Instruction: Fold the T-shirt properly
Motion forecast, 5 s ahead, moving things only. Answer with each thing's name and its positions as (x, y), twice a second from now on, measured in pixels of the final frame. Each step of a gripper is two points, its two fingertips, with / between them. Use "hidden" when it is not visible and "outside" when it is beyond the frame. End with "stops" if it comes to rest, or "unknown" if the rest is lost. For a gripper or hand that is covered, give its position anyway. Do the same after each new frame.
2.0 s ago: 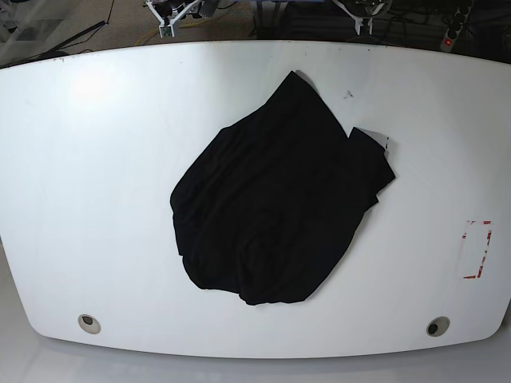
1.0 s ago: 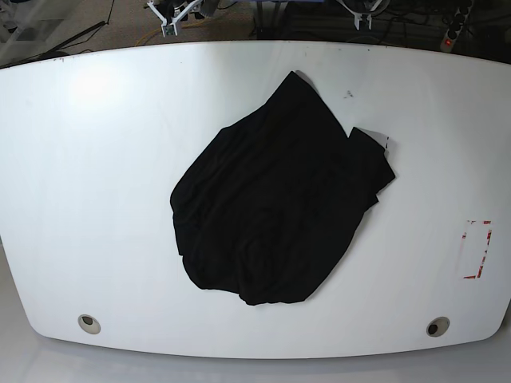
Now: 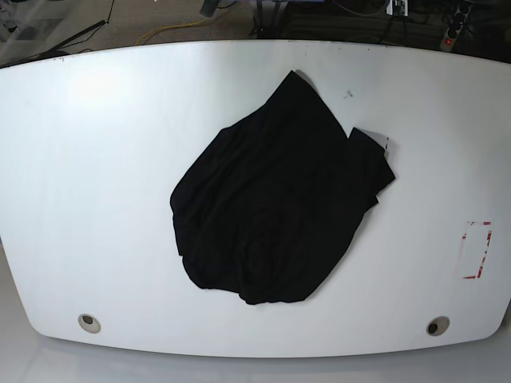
black T-shirt: (278, 201) (278, 201) (278, 201) (278, 201) (278, 201) (279, 201) (287, 201) (315, 192) (346, 171) (359, 163) (359, 163)
robot's left gripper: (395, 5)/(368, 3) (420, 19)/(389, 16) (428, 37)/(388, 39) (367, 89)/(326, 70) (324, 120)/(289, 90) (305, 104)/(277, 71) (314, 101)/(311, 99) (392, 104)/(389, 103) (438, 99)/(436, 98) stops
robot's right gripper: outside outside (175, 33)/(158, 38) (178, 69)/(160, 73) (183, 73)/(165, 75) (184, 73)/(166, 74) (186, 78)/(168, 79) (199, 115)/(180, 119) (236, 170)/(200, 189) (281, 191)/(255, 224) (300, 210)/(279, 242)

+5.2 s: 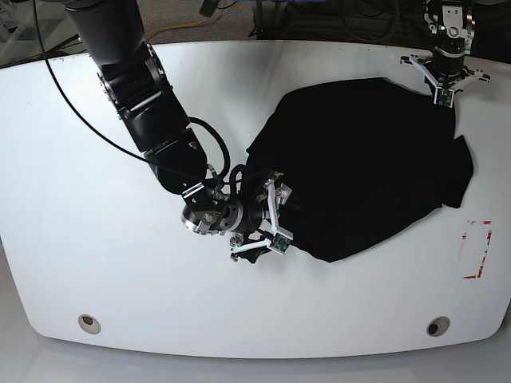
black T-shirt: (359, 163) (359, 163) (359, 163) (358, 162) (350, 162) (335, 187) (325, 259) (317, 295) (313, 203) (311, 175) (309, 164)
robot's left gripper: (441, 97)/(439, 97) (441, 97)/(439, 97) (441, 97)/(439, 97) (441, 98)/(439, 97) (458, 99)/(456, 98) (489, 152)/(487, 152) outside (504, 216)/(502, 216) (463, 127)/(461, 127) (464, 111)/(462, 110) (463, 110)/(461, 109)
robot's right gripper: (298, 212)/(278, 243) (297, 225)/(282, 246) (304, 209)/(291, 230) (298, 221)/(297, 223) (264, 252)/(262, 254) (208, 339)/(207, 341) outside (128, 339)/(126, 341) (150, 195)/(149, 196) (142, 135)/(140, 136) (167, 140)/(136, 155)

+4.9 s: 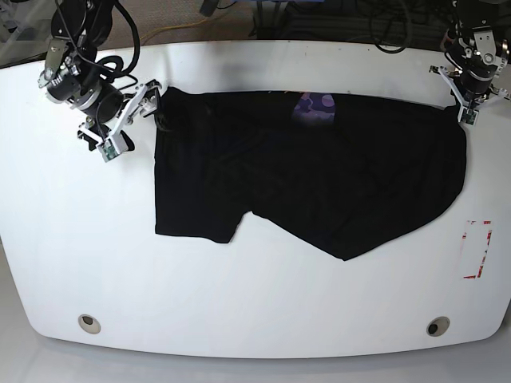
black T-shirt: (309, 164) (309, 164) (309, 164) (309, 164) (308, 164) (299, 171) (287, 209) (295, 275) (299, 320) (283, 267) (264, 194)
robot's left gripper: (465, 110)/(463, 110) (462, 111)/(460, 110) (462, 110)/(460, 110) (462, 111)/(460, 110) (462, 111)/(460, 111) (462, 115)/(460, 114) (433, 196)/(431, 195) (472, 297)/(470, 295) (487, 357)/(485, 356) (448, 259)/(447, 257) (422, 145)/(421, 143)
robot's right gripper: (166, 133)/(133, 149) (213, 157)/(187, 172) (234, 156)/(209, 171) (241, 156)/(218, 168) (232, 159)/(231, 160) (216, 163)/(214, 164) (170, 228)/(168, 229) (114, 347)/(113, 348) outside (96, 263)/(94, 264) (117, 155)/(115, 156)

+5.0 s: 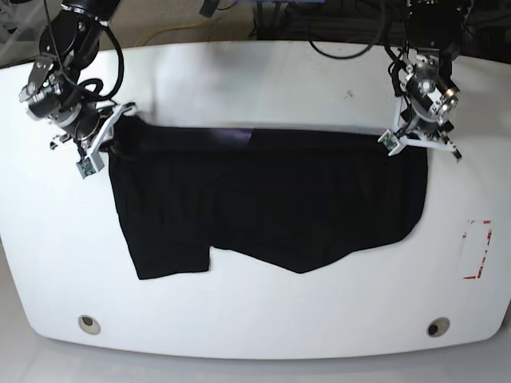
black T-shirt: (264, 194) (266, 168) (275, 222) (284, 276) (294, 324) (301, 332) (265, 256) (273, 209) (275, 190) (271, 189) (266, 189)
robot's left gripper: (422, 145)/(421, 143) (419, 97)/(418, 96) (415, 186)/(413, 184) (433, 291)/(431, 290) (503, 380)/(501, 379) outside (447, 259)/(445, 258) (425, 157)/(423, 155) (421, 122)/(420, 121) (421, 122)/(420, 120) (416, 161)/(415, 159)
robot's right gripper: (117, 155)/(115, 156) (127, 111)/(125, 111) (118, 164)/(116, 165) (105, 259)/(104, 260) (97, 379)/(95, 380) outside (107, 255)/(106, 256) (125, 174)/(124, 175) (129, 137)/(127, 137) (129, 121)/(128, 122) (128, 124)/(127, 124)

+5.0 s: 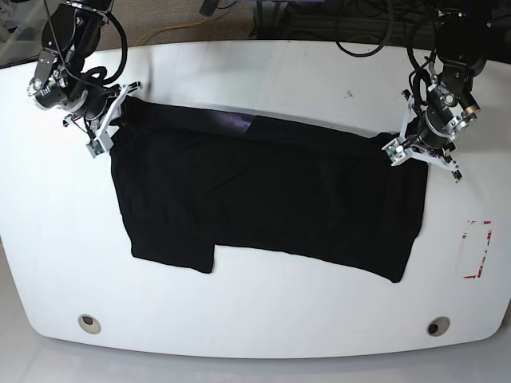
robot's left gripper: (416, 161)/(415, 159) (440, 196)/(416, 168) (459, 207)/(428, 186) (435, 176)/(405, 158) (413, 175)/(396, 167) (433, 182)/(433, 182) (456, 194)/(425, 180) (426, 180)/(395, 171) (400, 177)/(392, 174) (422, 191)/(420, 190) (411, 213)/(409, 211)
robot's right gripper: (128, 124)/(127, 124) (127, 122)/(125, 123) (127, 124)/(126, 124) (128, 124)/(126, 124) (135, 123)/(134, 124) (135, 123)/(133, 123) (135, 123)/(134, 123) (139, 122)/(137, 123) stops

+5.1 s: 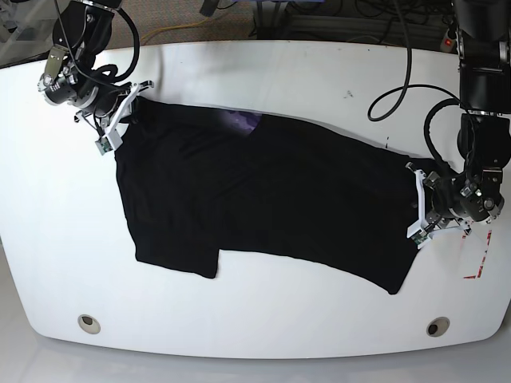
black T-shirt: (269, 195) (267, 194) (259, 190) (254, 190) (252, 188) (255, 185) (255, 185) (254, 185) (255, 187) stops
robot's left gripper: (414, 214)/(410, 211) (444, 235)/(416, 208) (434, 196)/(405, 173) (432, 177)/(404, 158) (429, 158)/(404, 141) (430, 176)/(403, 158) (406, 172)/(378, 152) (404, 170)/(377, 152) (406, 155)/(379, 136) stops
robot's right gripper: (141, 121)/(140, 121) (137, 122)/(135, 122) (122, 135)/(121, 135) (104, 123)/(100, 123) (121, 127)/(90, 131) (157, 147)/(129, 153) (154, 146)/(132, 153) (152, 148)/(144, 150) (137, 163)/(136, 164) (132, 162)/(123, 164) (136, 156)/(135, 156)

